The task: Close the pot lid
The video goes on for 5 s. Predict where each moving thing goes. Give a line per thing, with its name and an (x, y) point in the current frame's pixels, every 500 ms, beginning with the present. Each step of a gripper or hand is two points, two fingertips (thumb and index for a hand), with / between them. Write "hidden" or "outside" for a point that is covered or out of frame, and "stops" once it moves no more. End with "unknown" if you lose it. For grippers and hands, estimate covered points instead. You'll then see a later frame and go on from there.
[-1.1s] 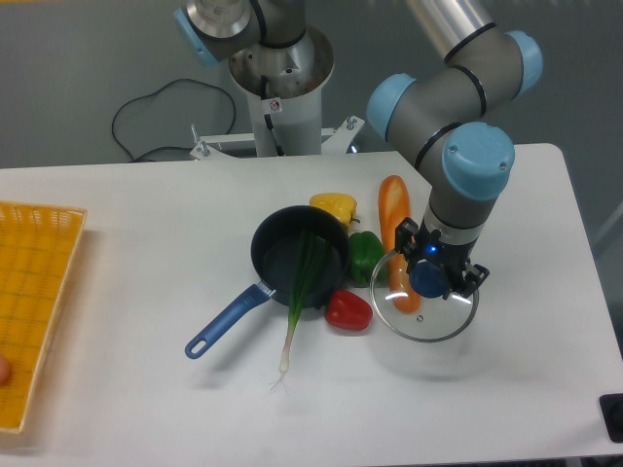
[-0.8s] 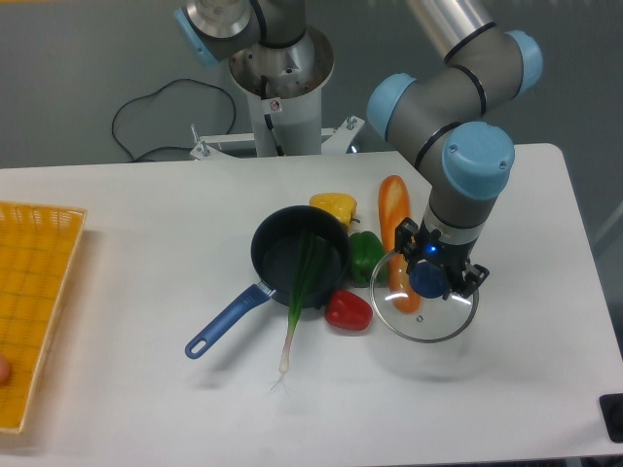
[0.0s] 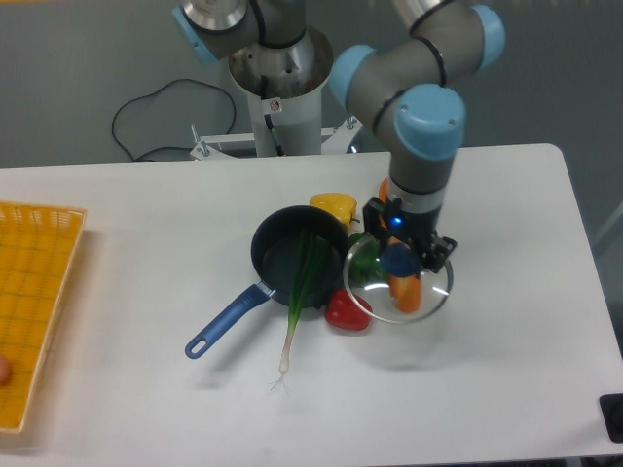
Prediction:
glass lid with blue knob: (398, 276) (354, 252) (332, 249) (321, 247) (310, 247) (304, 248) (301, 246) stops
gripper: (418, 274)/(388, 256) (372, 247)/(343, 231) (349, 243)/(320, 228) (336, 238)/(308, 225) (325, 239)/(297, 225) (321, 242)/(293, 229) (317, 240)/(289, 226) (314, 240)/(287, 227) (314, 241)/(287, 228) (316, 242)/(285, 226) (322, 243)/(279, 222)

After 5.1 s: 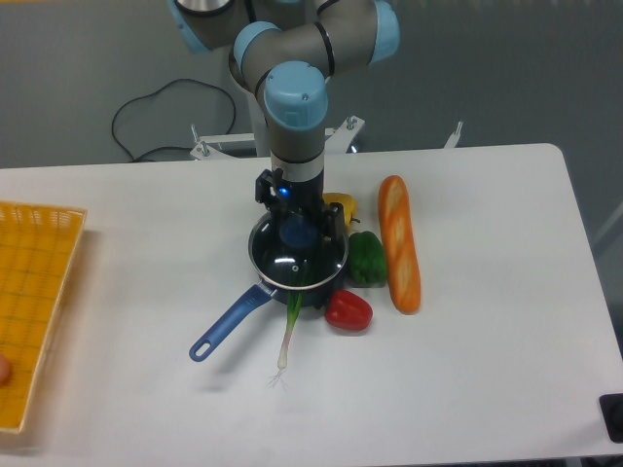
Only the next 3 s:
glass lid with blue knob: (298, 246) (298, 246) (298, 246) (298, 246) (283, 261) (237, 311) (202, 348)
dark saucepan with blue handle: (290, 267) (290, 267) (290, 267) (290, 267) (275, 282) (226, 331) (190, 368)
green onion: (295, 298) (295, 298) (295, 298) (295, 298) (279, 315) (228, 370) (190, 410)
human hand on the left: outside outside (157, 406)/(151, 394) (201, 344)/(200, 340) (188, 354)/(196, 371) (128, 409)/(138, 426) (82, 448)/(94, 463)
gripper: (322, 243)/(279, 221) (329, 246)/(284, 224) (345, 239)/(296, 220) (414, 224)/(361, 205) (494, 239)/(442, 212) (570, 246)/(522, 212) (594, 255)/(546, 220)

